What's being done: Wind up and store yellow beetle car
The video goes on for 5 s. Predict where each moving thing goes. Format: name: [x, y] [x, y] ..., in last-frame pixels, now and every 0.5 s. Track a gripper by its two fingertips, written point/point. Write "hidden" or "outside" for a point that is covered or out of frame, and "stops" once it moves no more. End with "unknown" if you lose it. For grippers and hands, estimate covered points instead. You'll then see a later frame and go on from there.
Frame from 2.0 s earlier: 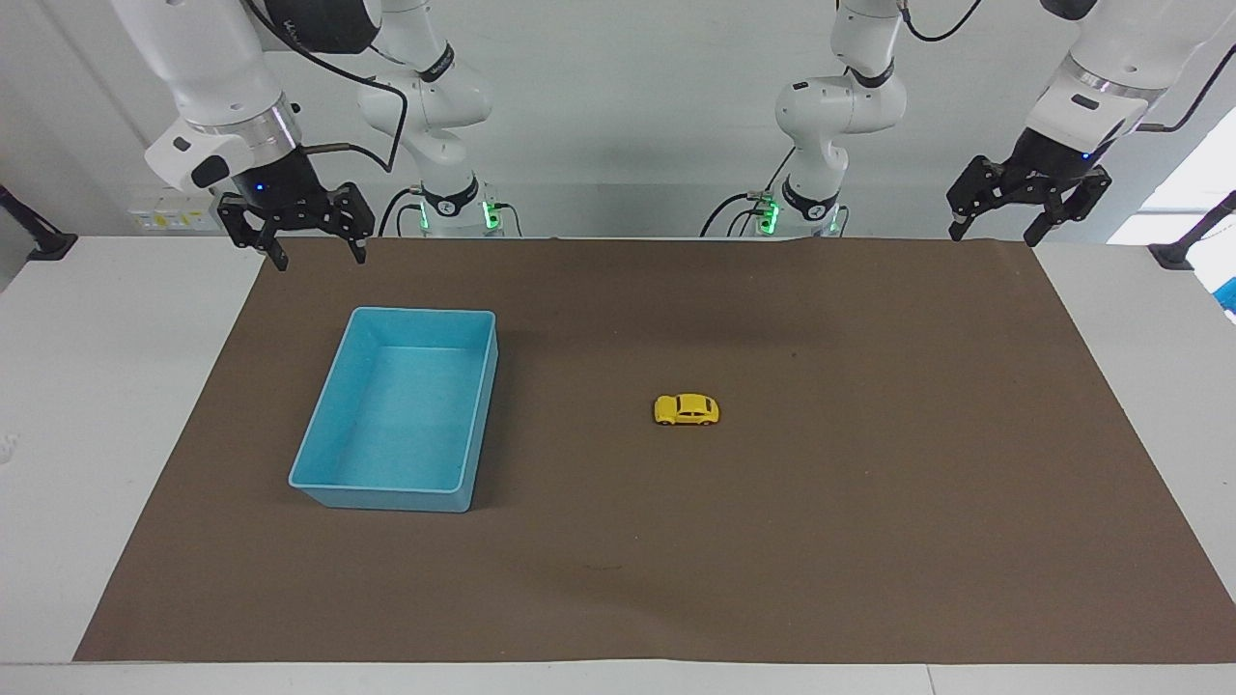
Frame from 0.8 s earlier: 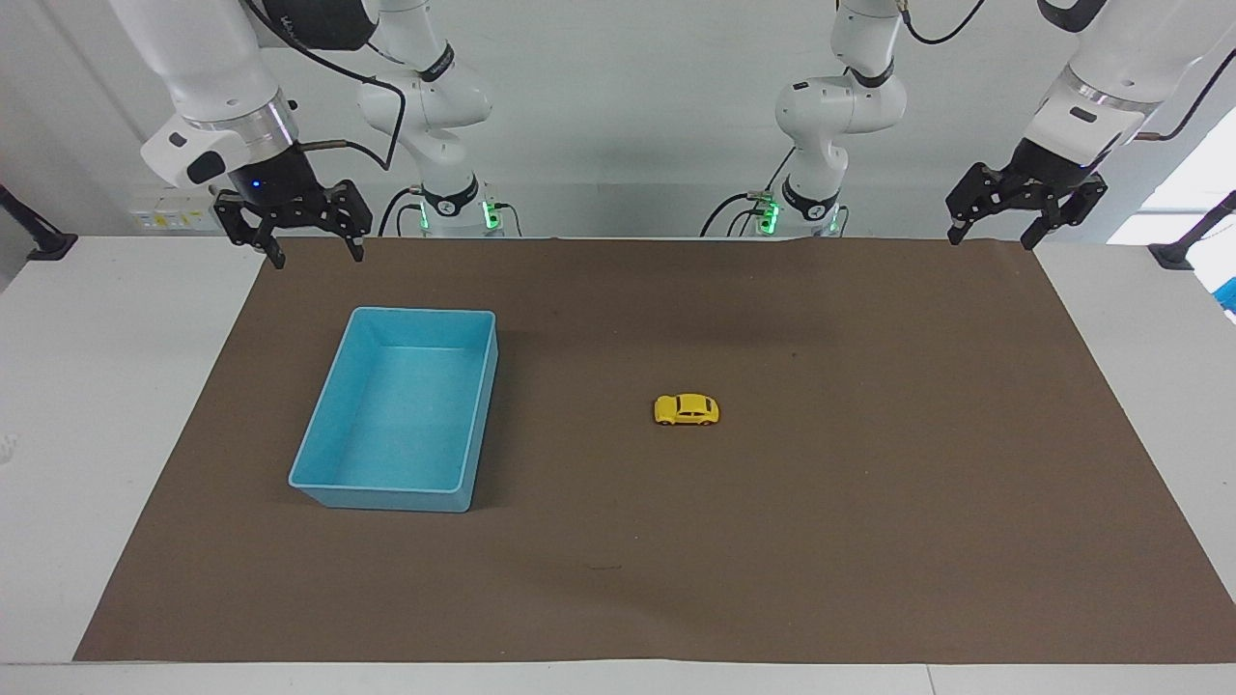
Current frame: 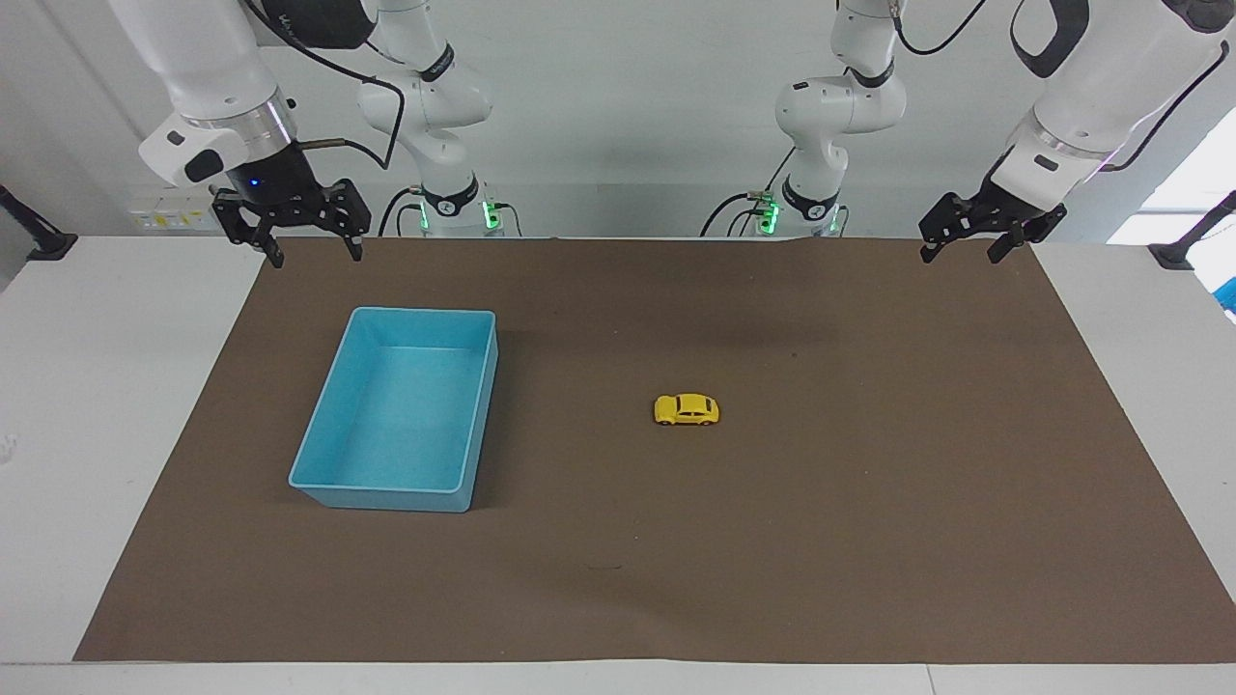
robot's left gripper: [930, 257]/[991, 257] [925, 269]/[978, 257] [897, 291]/[934, 260] [864, 320]/[875, 276] [799, 345]/[793, 299] [714, 380]/[704, 336] [698, 401]/[689, 358] [686, 420]/[676, 377] [689, 423]/[679, 381] [688, 416]/[684, 396] [699, 417]/[694, 397]

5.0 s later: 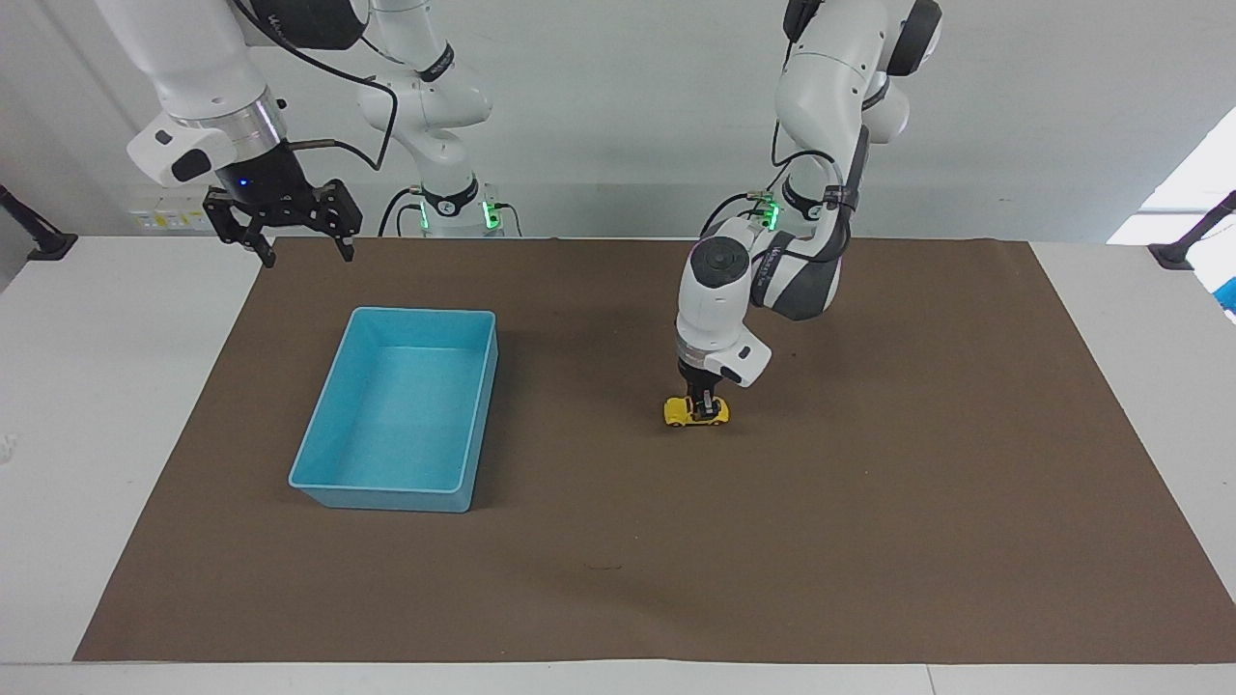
yellow beetle toy car: [695, 411] [718, 413] [749, 416] [772, 419] [749, 419] [651, 422] [522, 425] stops
robot's left gripper: [697, 417]/[693, 397] [718, 420]/[713, 400] [754, 424]/[748, 404] [773, 427]/[766, 405] [788, 433]/[779, 385] [788, 422]/[786, 374] [788, 422]/[788, 374] [819, 415]/[826, 369] [868, 396]/[885, 354] [901, 368]/[939, 338] [915, 343]/[972, 333]
robot's right gripper: [273, 261]/[346, 256] [272, 261]/[344, 256] [271, 261]/[344, 256] [269, 260]/[341, 256] [268, 260]/[340, 256] [268, 260]/[340, 256] [268, 260]/[341, 256] [268, 260]/[341, 256] [269, 260]/[341, 256] [296, 268]/[369, 248] [351, 279]/[410, 241]

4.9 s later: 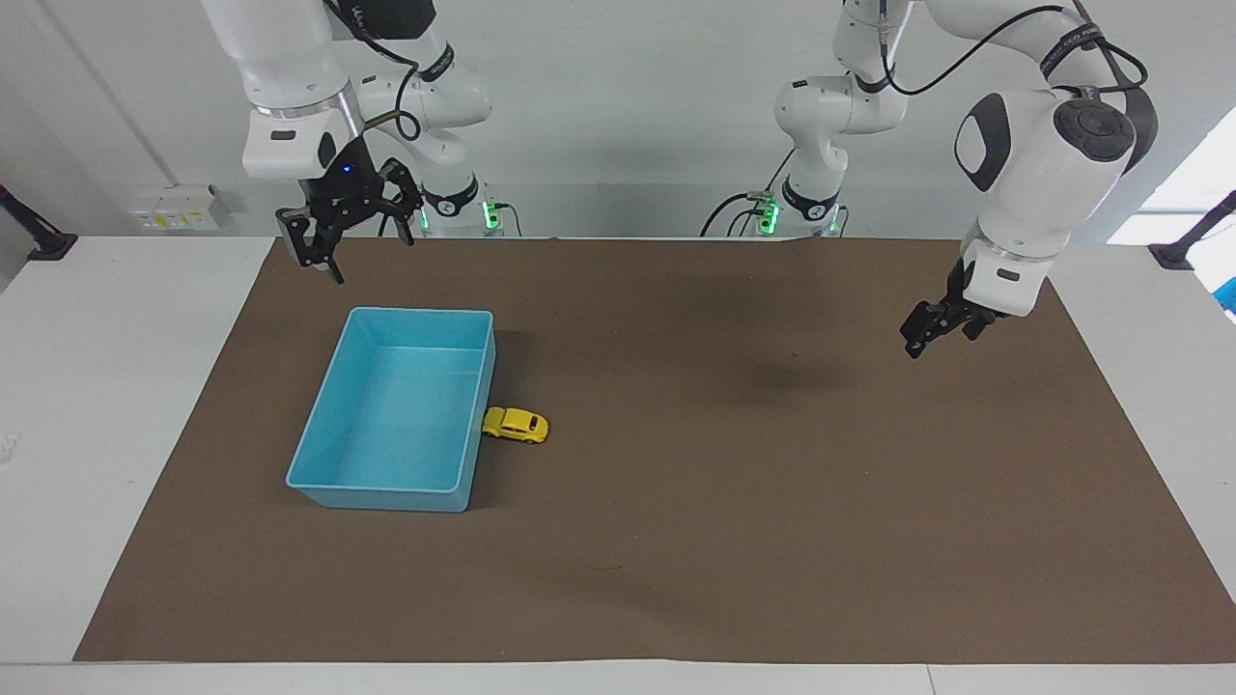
robot's left gripper: [914, 350]/[968, 335] [915, 321]/[977, 319] [924, 278]/[988, 276] [947, 244]/[1014, 243] [952, 236]/[1018, 235] [955, 231]/[1020, 228] stops
robot's right gripper: [341, 277]/[405, 243] [392, 294]/[439, 251] [469, 351]/[490, 300] [484, 380]/[492, 328] [495, 410]/[499, 358] [506, 433]/[506, 382] [514, 451]/[512, 401] stops

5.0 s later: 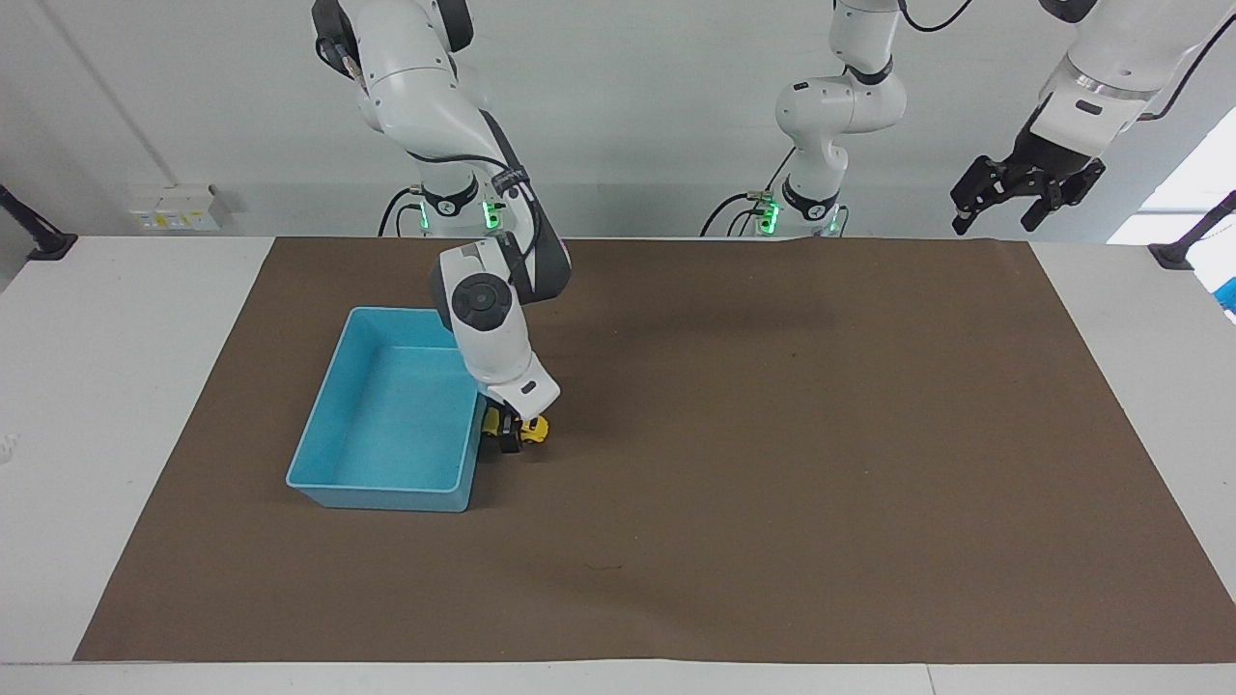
yellow beetle toy car: [516, 425] [516, 423] [520, 421] [537, 423] [537, 420] [524, 391] [463, 385] [421, 381] [410, 380] [411, 382] [417, 389]
robot's right gripper: [514, 444]/[518, 397] [516, 438]/[519, 407] [521, 434]/[524, 411] [537, 435]/[540, 412] [538, 431]/[542, 408] [518, 395]/[523, 371] [460, 395]/[466, 370] [417, 395]/[424, 370] [407, 391]/[414, 368] [411, 396]/[418, 373] [411, 408]/[417, 385]

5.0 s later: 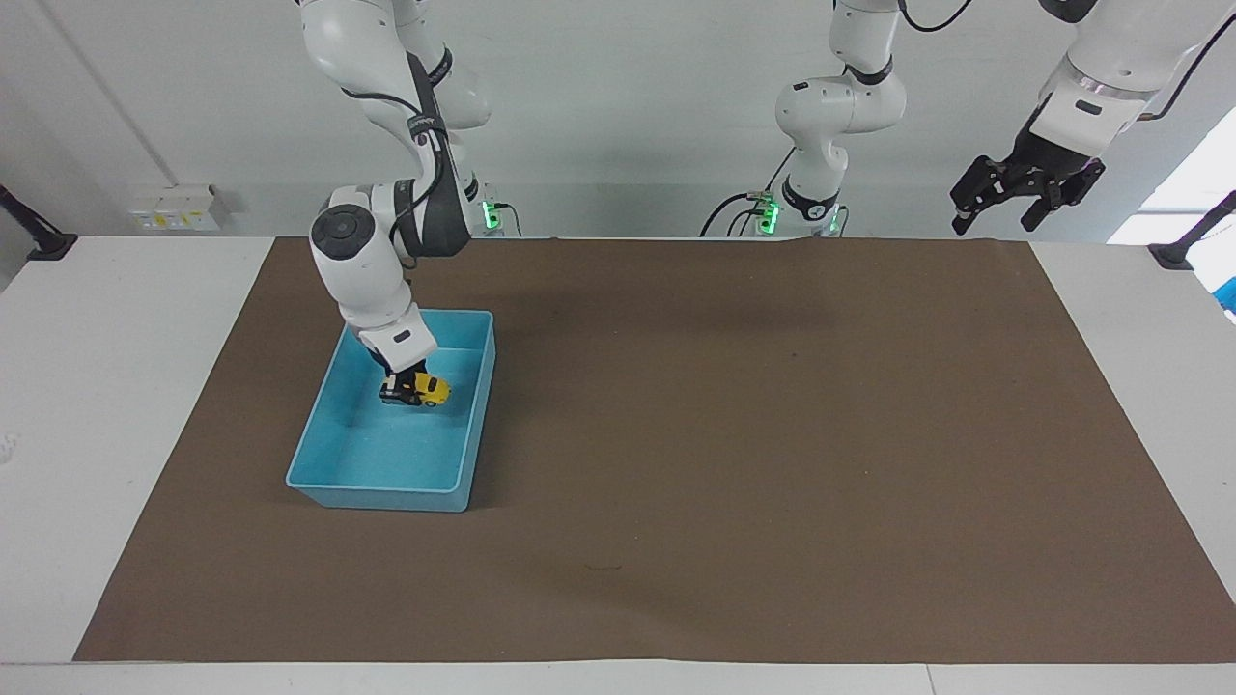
robot's right gripper: [410, 408]/[417, 386] [413, 414]/[419, 392] [414, 417]/[422, 390] [410, 424]/[423, 379] [398, 427]/[413, 380] [386, 425]/[403, 377] [367, 415]/[388, 366] [348, 391]/[377, 344] [324, 346]/[367, 303] [327, 326]/[392, 297] [331, 306]/[403, 291]

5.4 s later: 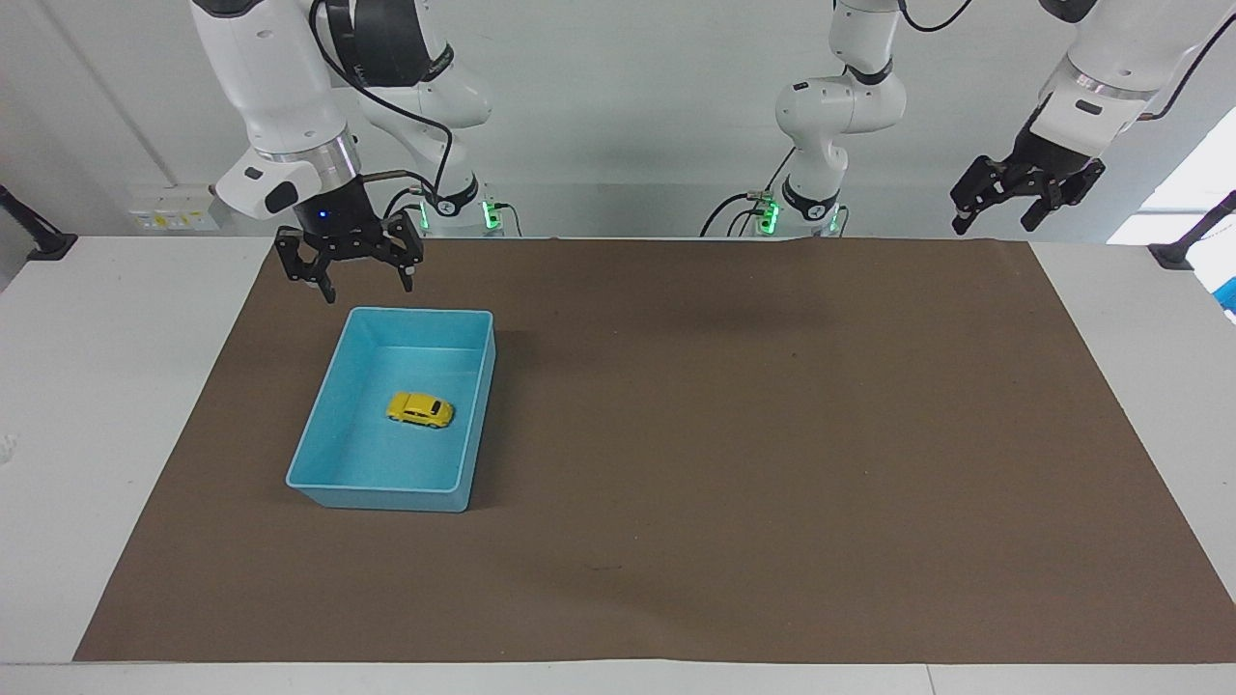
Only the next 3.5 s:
robot's right gripper: [331, 283]/[402, 277] [322, 271]/[394, 265] [338, 270]/[411, 263] [337, 268]/[409, 262] [311, 257]/[384, 252] stops

